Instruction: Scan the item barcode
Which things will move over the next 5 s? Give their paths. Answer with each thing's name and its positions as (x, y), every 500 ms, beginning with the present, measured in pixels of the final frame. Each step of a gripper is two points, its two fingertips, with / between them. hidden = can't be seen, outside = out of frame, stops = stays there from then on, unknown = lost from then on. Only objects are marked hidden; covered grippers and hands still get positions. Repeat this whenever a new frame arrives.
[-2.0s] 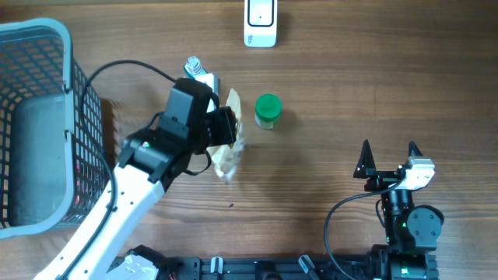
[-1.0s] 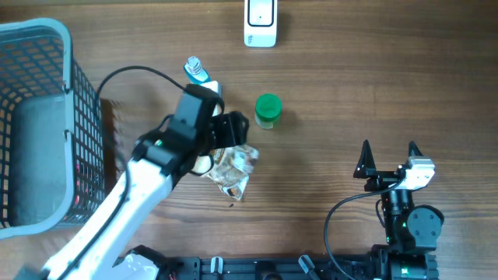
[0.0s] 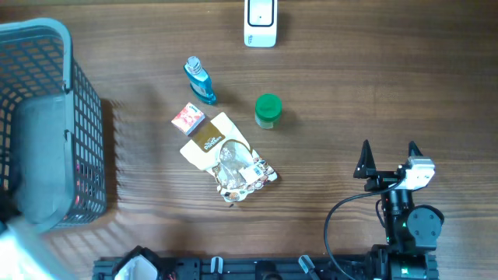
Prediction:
red and black packet with white back: (78, 179) (78, 179) (78, 179) (78, 179) hidden hidden hidden hidden (68, 162) (64, 161) (62, 159)
robot's left gripper: outside (23, 162)/outside (57, 192)/(22, 168) (63, 189)/(29, 166) (78, 191)/(52, 169) (83, 197)/(61, 173) (88, 197)/(68, 174) (80, 188)/(73, 179) (72, 169)/(70, 166) (62, 152)/(52, 131) (52, 157)/(51, 125)

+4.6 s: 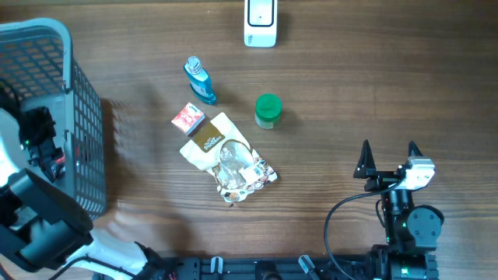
red and black packet with white back: (63, 161) (62, 159) (61, 152) (58, 145) (55, 141) (52, 138) (51, 138) (51, 138) (51, 138) (51, 138) (56, 132)
robot's left gripper: (59, 156)/(52, 129) (54, 158)/(53, 127) (63, 162)/(63, 135) (63, 147)/(63, 146) (65, 142)/(65, 142) outside (25, 130)/(32, 97) (53, 140)/(60, 118) (56, 129)/(58, 125) (57, 123)/(57, 123) (65, 120)/(65, 120)

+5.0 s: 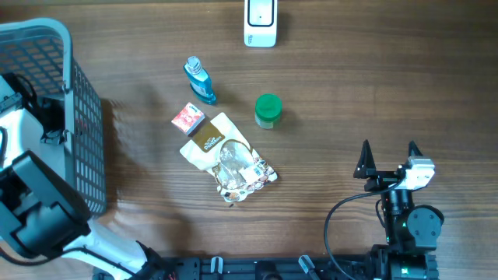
red and black packet with white back: (56, 132) (28, 115) (111, 92) (275, 113) (300, 154) (303, 163) (302, 172) (301, 177) stops
green-lidded jar: (268, 110) (268, 110) (268, 110) (268, 110) hidden hidden hidden (248, 107) hidden (248, 107) (248, 107)
robot's left gripper: (65, 120)/(65, 120) (2, 108)/(2, 108) (90, 76)/(90, 76) (279, 95)/(279, 95) (302, 143)/(303, 143) (305, 156)/(305, 156) (304, 149)/(306, 148) (296, 124)/(329, 111) (217, 67)/(260, 60) (136, 78)/(175, 56) (131, 87)/(172, 66)
robot's right gripper: (366, 141)/(409, 142) (366, 141)/(409, 142) (366, 141)/(409, 142) (366, 141)/(409, 142) (366, 141)/(409, 142) (366, 141)/(409, 142) (368, 139)/(404, 144) (366, 153)/(399, 160) (344, 127)/(382, 138) (288, 151)/(329, 158) (296, 160)/(324, 161)

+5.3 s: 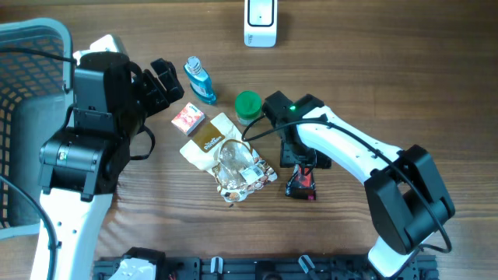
red and black packet with white back: (301, 177) (303, 178) (294, 177) (264, 169) (284, 125) (296, 92) (297, 81) (295, 72) (305, 58) (321, 47) hidden
robot's left gripper: (127, 88)/(169, 67) (127, 91)/(169, 70) (122, 95)/(164, 73) (121, 101)/(163, 80) stops
robot's right gripper: (296, 163)/(323, 164) (299, 171)/(311, 171) (299, 167)/(300, 167) (271, 164)/(272, 165) (288, 113)/(288, 113) (296, 77)/(295, 78) (297, 73)/(297, 74) (298, 68)/(297, 68) (299, 56)/(299, 57) (327, 40)/(327, 41) outside

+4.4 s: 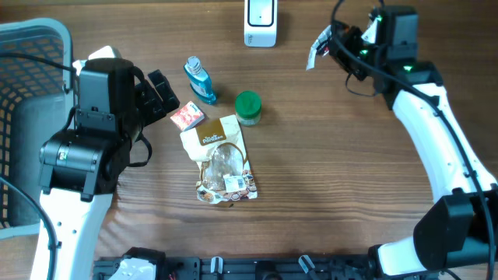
red and black packet with white back: (321, 47) hidden hidden hidden hidden hidden hidden hidden hidden hidden (472, 124)
robot's right gripper: (330, 43)/(330, 44) (306, 3)/(307, 3) outside outside (254, 3)/(255, 2) outside (400, 8)/(401, 8) (456, 57)/(457, 58) outside (475, 101)/outside (424, 46)/(454, 75)

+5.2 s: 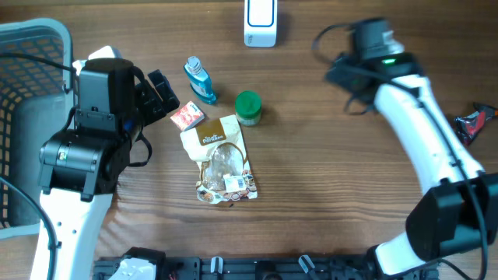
green-lidded jar: (248, 107) (248, 107) (248, 107) (252, 106) (255, 105) (265, 107) (289, 121) stops
robot's right gripper: (338, 74)/(372, 95) (260, 92)/(284, 120) (243, 95)/(251, 128) (240, 87)/(245, 120) (246, 98)/(251, 121) (257, 104)/(280, 111) (279, 124)/(314, 115) (276, 120)/(311, 134) (277, 102)/(293, 132) (279, 116)/(291, 143) (282, 121)/(303, 130)

